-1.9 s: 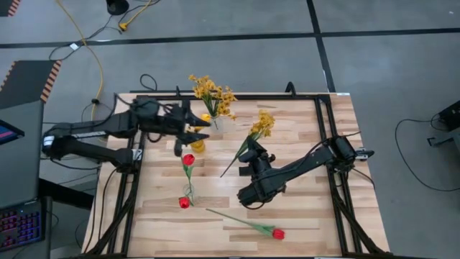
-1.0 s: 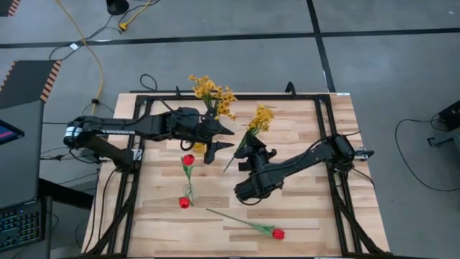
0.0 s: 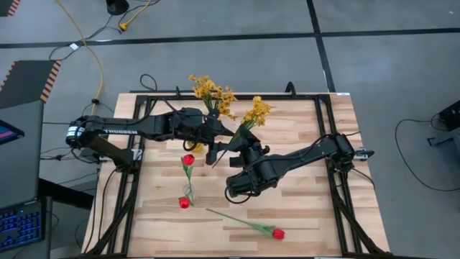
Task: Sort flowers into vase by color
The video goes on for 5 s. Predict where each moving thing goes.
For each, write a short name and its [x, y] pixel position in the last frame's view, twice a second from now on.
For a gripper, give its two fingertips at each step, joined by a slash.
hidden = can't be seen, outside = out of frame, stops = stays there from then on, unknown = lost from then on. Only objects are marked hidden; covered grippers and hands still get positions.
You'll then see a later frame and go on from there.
yellow blossom sprig: [248, 123] [249, 123] [249, 124] [252, 127] [256, 127] [255, 113] [224, 90] [187, 78] [170, 82] [181, 83] [193, 84]
robot's left gripper: [235, 135]/[235, 144] [235, 138]/[235, 141] [235, 138]/[235, 139] [236, 137]/[236, 138] [236, 132]/[236, 133] [235, 119]/[235, 120] [226, 99]/[226, 100] [180, 93]/[180, 93] [177, 98]/[177, 98] [190, 94]/[190, 94] [200, 98]/[200, 98]
robot's right gripper: [243, 125]/[242, 125] [242, 125]/[241, 125] [242, 125]/[241, 125] [241, 127]/[237, 125] [241, 130]/[238, 126] [240, 138]/[239, 135] [252, 134]/[254, 127] [271, 120]/[277, 114] [275, 117]/[282, 111] [275, 117]/[282, 113] [270, 116]/[275, 112]

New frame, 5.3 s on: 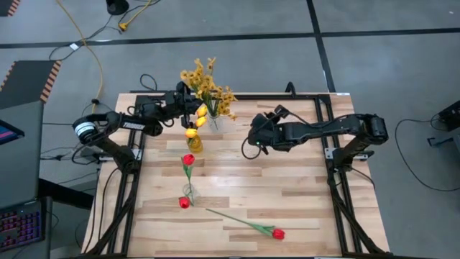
yellow blossom sprig: [200, 84] [205, 87] [209, 90] [213, 93] [216, 95] [218, 95] [218, 94] stops
robot's left gripper: [205, 98]/[205, 98] [208, 100]/[208, 100] [210, 102]/[210, 102] [211, 104]/[211, 104] [213, 105]/[213, 105] [215, 106]/[215, 106] [215, 106]/[215, 106] [214, 104]/[215, 108] stops
robot's right gripper: [261, 117]/[265, 112] [251, 116]/[255, 111] [245, 119]/[248, 114] stops

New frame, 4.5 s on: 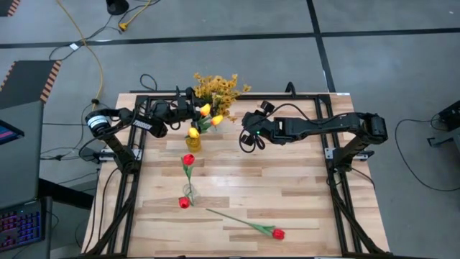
robot's left gripper: [213, 102]/[214, 107] [213, 102]/[214, 106] [213, 104]/[213, 104] [212, 103]/[212, 103] [213, 103]/[214, 107] [214, 101]/[215, 106] [214, 101]/[215, 106] [218, 98]/[219, 104] [219, 98]/[220, 104] [220, 101]/[220, 101] [219, 98]/[219, 98]

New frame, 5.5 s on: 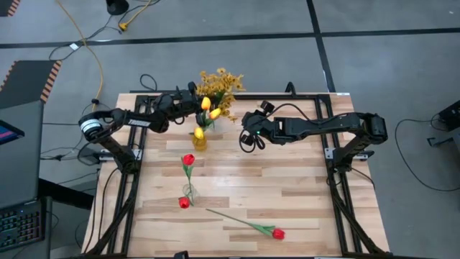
yellow blossom sprig: [220, 91] [219, 91] [217, 95] [215, 98] [215, 99] [214, 99] [212, 98] [211, 98] [209, 99] stops
robot's left gripper: [217, 98]/[217, 98] [216, 99]/[216, 99] [213, 102]/[213, 102] [212, 108]/[212, 108] [212, 110]/[212, 110] [212, 110]/[212, 110] [212, 110]/[213, 114] [211, 110]/[212, 114] [210, 112]/[210, 115] stops

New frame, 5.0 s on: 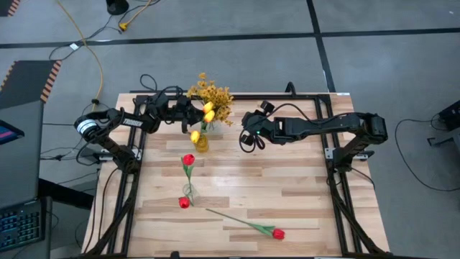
robot's left gripper: [207, 114]/[207, 117] [204, 118]/[204, 120] [199, 118]/[199, 119] [186, 120]/[186, 120] [176, 132]/[176, 132] [169, 143]/[169, 143] [169, 146]/[168, 149] [172, 146]/[169, 152] stops
robot's right gripper: [244, 118]/[247, 113] [244, 119]/[247, 114] [245, 128]/[247, 123] [259, 136]/[261, 130] [254, 176]/[255, 170] [253, 209]/[254, 203] [259, 228]/[260, 222] [262, 234]/[263, 228] [257, 227]/[258, 221] [254, 223]/[256, 218] [252, 228]/[253, 223]

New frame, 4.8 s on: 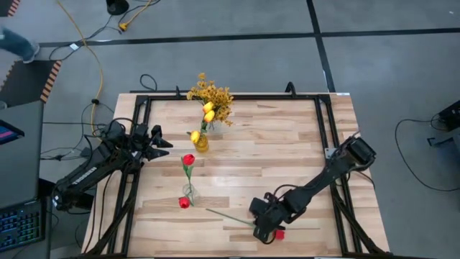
red tulip: [255, 226] [255, 226] [255, 226] [256, 223] [259, 217] [263, 190] [252, 169] [238, 152] [220, 149] [216, 149] [215, 149]
robot's left gripper: [172, 146]/[169, 152] [173, 146]/[169, 152] [173, 146]/[170, 151] [173, 145]/[170, 151] [173, 145]/[170, 151] [173, 141]/[171, 147] [173, 138]/[172, 144] [173, 137]/[172, 143] [174, 138]/[172, 144] [180, 143]/[178, 150] [185, 148]/[184, 155]
robot's right gripper: [253, 225]/[255, 219] [252, 230]/[254, 224] [253, 231]/[254, 225] [255, 227]/[255, 227] [259, 218]/[259, 217] [251, 185]/[251, 184] [244, 162]/[244, 161] [235, 153]/[235, 152] [221, 146]/[221, 145] [218, 148]/[217, 147] [218, 148]/[217, 147]

